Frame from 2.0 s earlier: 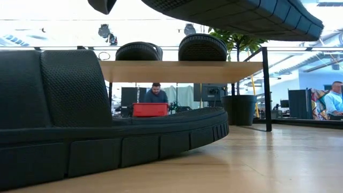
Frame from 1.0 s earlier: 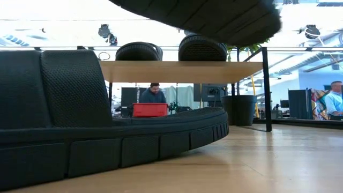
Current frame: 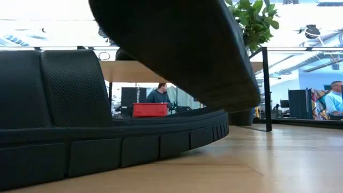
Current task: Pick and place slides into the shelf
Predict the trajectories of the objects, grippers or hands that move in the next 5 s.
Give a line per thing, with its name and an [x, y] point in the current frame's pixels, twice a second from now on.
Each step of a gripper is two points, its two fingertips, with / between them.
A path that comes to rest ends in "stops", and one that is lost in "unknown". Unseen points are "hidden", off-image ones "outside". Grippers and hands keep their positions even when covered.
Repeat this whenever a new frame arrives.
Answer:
black slide sandal: [180, 46] [230, 44] [217, 63] [204, 81] [214, 100] [213, 107] [214, 111] [215, 116] stops
robot's left gripper: [173, 12]/[173, 12] [209, 11]/[209, 11] [192, 47]/[192, 47] [196, 71]/[196, 71] [206, 84]/[206, 84] [204, 94]/[204, 94] [206, 98]/[206, 98] [211, 103]/[214, 106] [212, 97]/[218, 108] [231, 76]/[234, 83] [241, 95]/[241, 95]

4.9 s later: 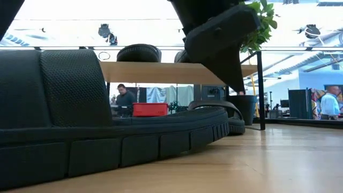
black slide sandal: [91, 123] [91, 123] [93, 123] [95, 122] [97, 123] stops
robot's left gripper: [241, 89]/[242, 89] [236, 117]/[236, 117] [222, 128]/[222, 128] [229, 124]/[229, 124] [235, 112]/[236, 113] [223, 24]/[223, 24] outside outside outside [77, 14]/[77, 14] [72, 32]/[72, 32]
robot's right gripper: outside outside outside outside outside outside outside outside outside [282, 19]/[282, 19] [276, 45]/[276, 45]

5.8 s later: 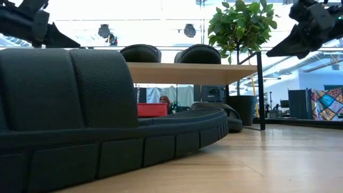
robot's left gripper: [82, 45]/[82, 45] [86, 60]/[86, 60] [89, 66]/[89, 66] [90, 66]/[90, 66] [91, 68]/[91, 68] [90, 65]/[90, 65] [89, 59]/[89, 59] [91, 55]/[91, 55] [93, 55]/[93, 55] [97, 44]/[97, 44] [97, 44]/[97, 44]
robot's right gripper: [269, 53]/[269, 53] [261, 64]/[261, 64] [255, 64]/[255, 64] [253, 63]/[253, 63] [253, 62]/[253, 62] [260, 58]/[260, 58] [263, 14]/[263, 14] outside outside outside [171, 21]/[155, 14]

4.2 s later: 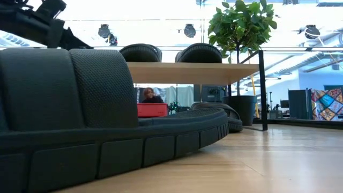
black slide sandal: [99, 123] [99, 123] [99, 123] [99, 123] [99, 123] [98, 123] [113, 75] [152, 30] [171, 21] [169, 21] [166, 17]
robot's left gripper: [96, 50]/[96, 50] [97, 44]/[97, 44] [97, 44]/[97, 44] [97, 44]/[98, 44] [97, 45]/[97, 45] [97, 45]/[97, 45] [97, 47]/[97, 47] [97, 43]/[97, 43] [87, 17]/[86, 16] [80, 0]/outside outside
robot's right gripper: outside outside [155, 22]/[139, 15] [154, 32]/[136, 24] [124, 65]/[107, 52] [120, 48]/[111, 43] [137, 10]/[137, 9] outside outside outside outside

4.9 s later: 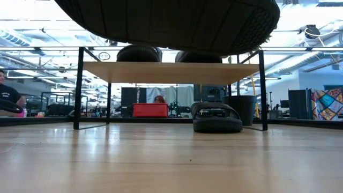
black slide sandal: [168, 19] [156, 6] [155, 8] [139, 15] [122, 24] [106, 37] [89, 50] [96, 79] [116, 93] [133, 101] [138, 112]
robot's left gripper: outside outside outside outside outside outside [82, 36]/[82, 36] [92, 60]/[92, 60] [113, 81]/[113, 81] [130, 94]/[130, 94] [135, 109]/[135, 109]
robot's right gripper: outside outside outside outside outside outside outside [306, 6]/[306, 6] stops

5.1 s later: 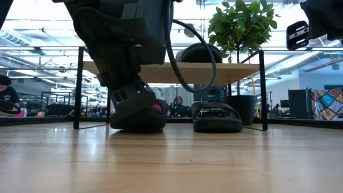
robot's left gripper: [136, 110]/[136, 110] [133, 109]/[136, 116] [141, 90]/[143, 105] [114, 107]/[113, 108] [130, 122]/[130, 122] [132, 128]/[132, 128] [115, 94]/[115, 94] outside outside [75, 16]/[75, 16] [66, 24]/[66, 24]
robot's right gripper: [306, 4]/[306, 4] [306, 5]/[306, 5] [306, 5]/[306, 5] [306, 4]/[306, 4] [306, 4]/[306, 4] [306, 5]/[306, 5] [306, 12]/[306, 12] [289, 13]/[289, 13] [270, 19]/[270, 19] [277, 20]/[277, 20] [286, 22]/[286, 22]

